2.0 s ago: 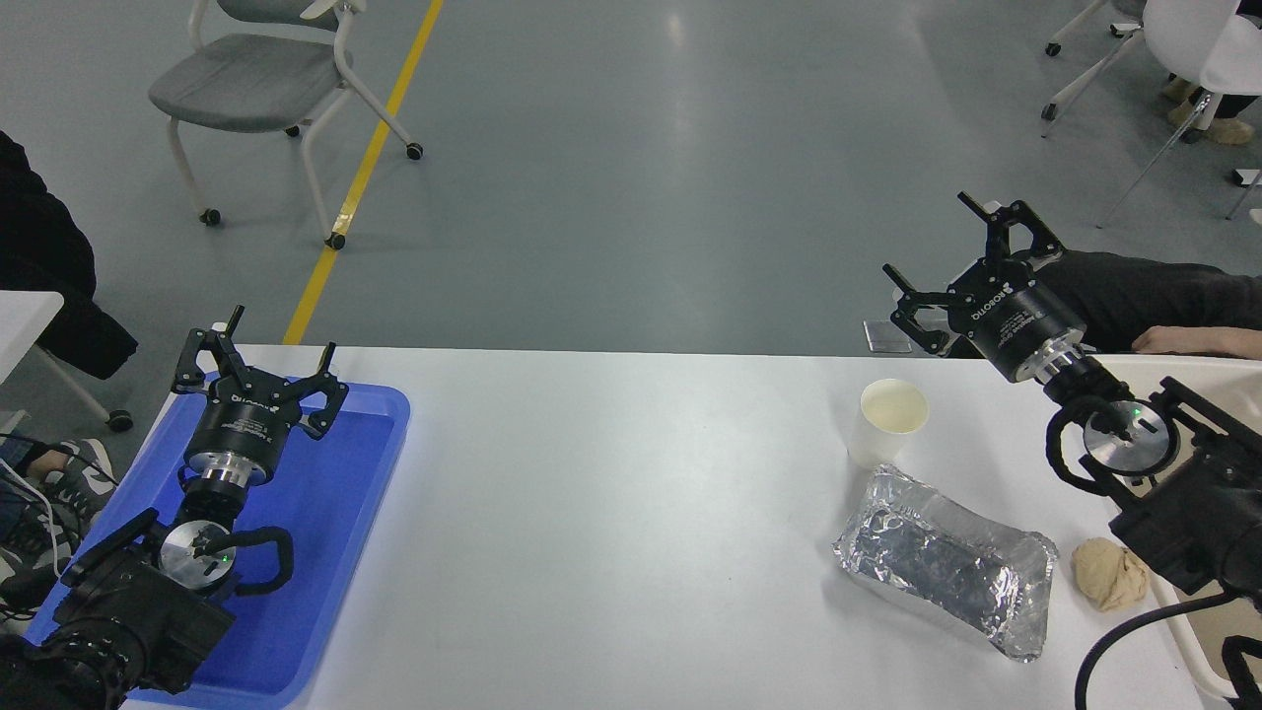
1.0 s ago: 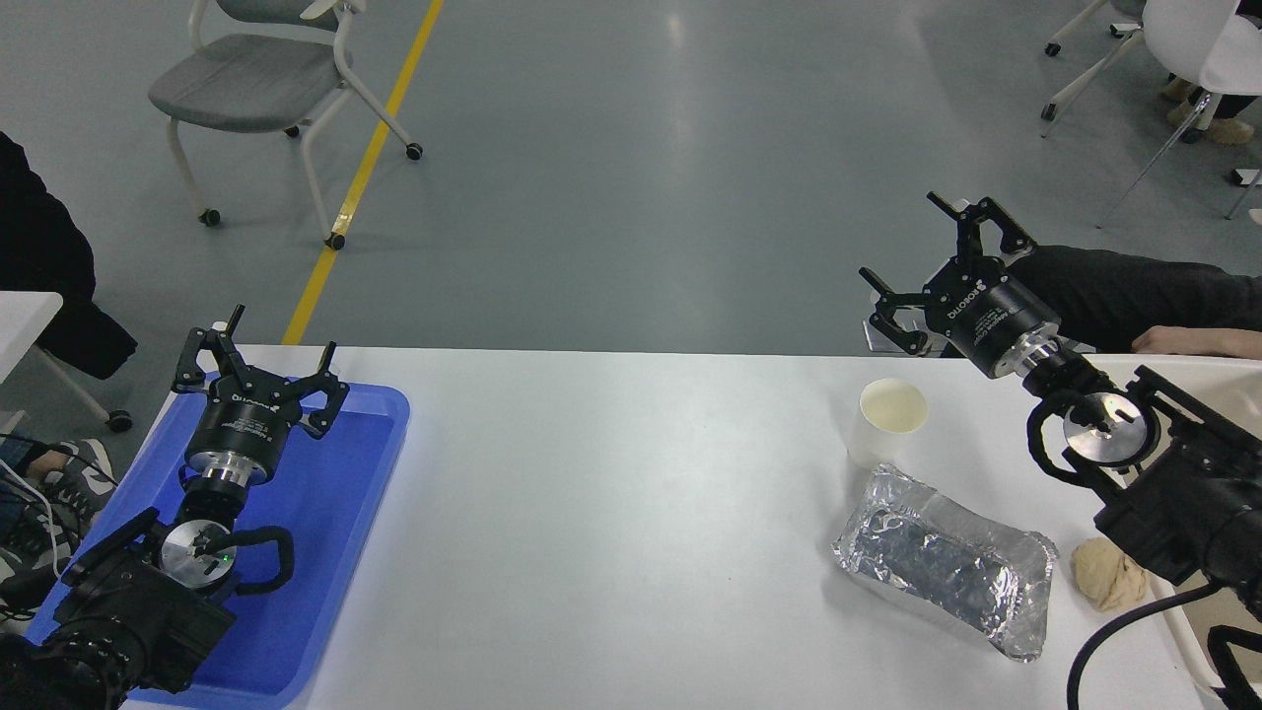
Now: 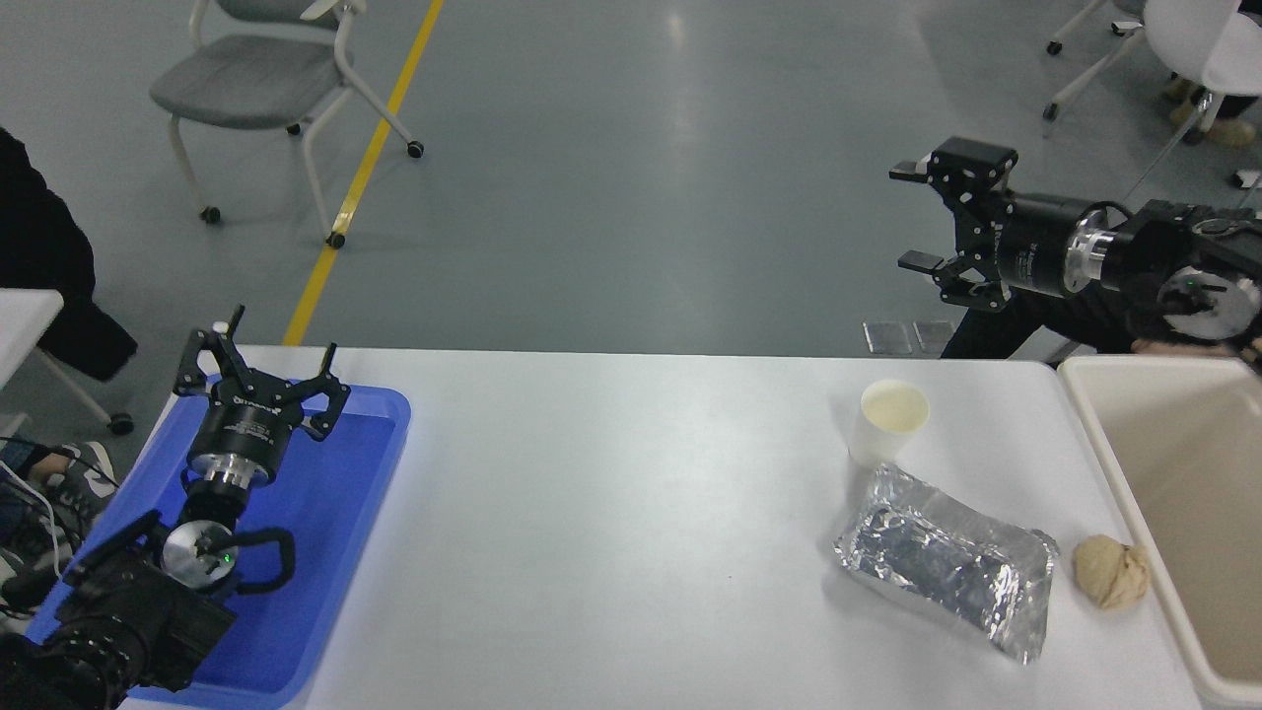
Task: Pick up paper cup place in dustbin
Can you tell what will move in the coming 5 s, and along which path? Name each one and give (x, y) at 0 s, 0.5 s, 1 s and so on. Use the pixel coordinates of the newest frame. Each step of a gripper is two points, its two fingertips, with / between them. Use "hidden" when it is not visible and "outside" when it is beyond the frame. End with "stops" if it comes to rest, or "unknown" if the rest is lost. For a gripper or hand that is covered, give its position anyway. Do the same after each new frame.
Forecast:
white paper cup: (887, 422) (887, 422) (887, 422) (887, 422) (887, 422) (887, 422) (887, 422) (887, 422) (887, 424) (886, 418) (906, 362)
robot's right gripper: (890, 185)/(910, 261) (902, 290)/(981, 315) (915, 394)/(1015, 384) (932, 401)/(1036, 385) (924, 332)/(1015, 322) (922, 347)/(1002, 345) (909, 384)/(984, 385) (901, 407)/(965, 408) (926, 422)/(927, 422) (917, 415)/(917, 415) (937, 346)/(937, 346)

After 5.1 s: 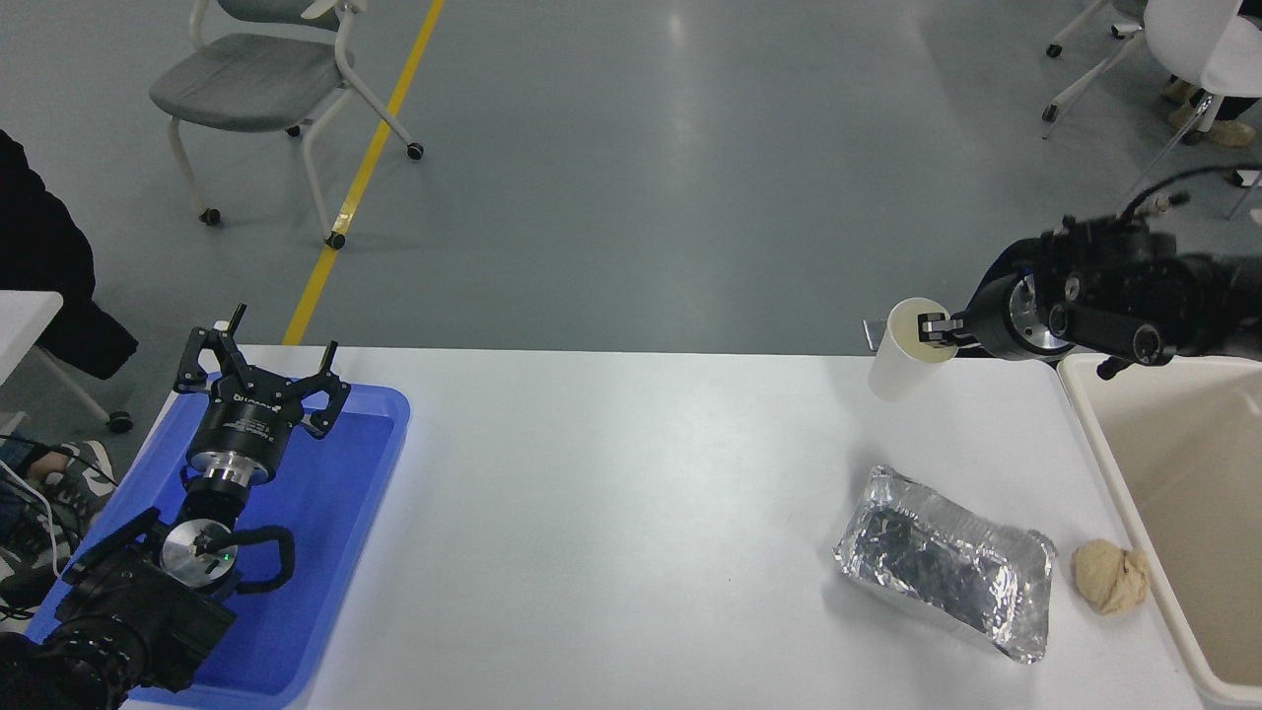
white paper cup: (911, 349) (983, 270) (1027, 247) hidden hidden (1222, 491) hidden hidden hidden hidden hidden
robot's right gripper: (949, 329)/(949, 329) (1009, 241)/(1009, 241) (1184, 227)/(1184, 227) outside outside (1243, 482)/outside (1228, 456)/outside (1152, 338)/(1241, 370) (995, 310)/(1081, 319) (911, 386)/(1004, 373) (887, 407)/(993, 397)

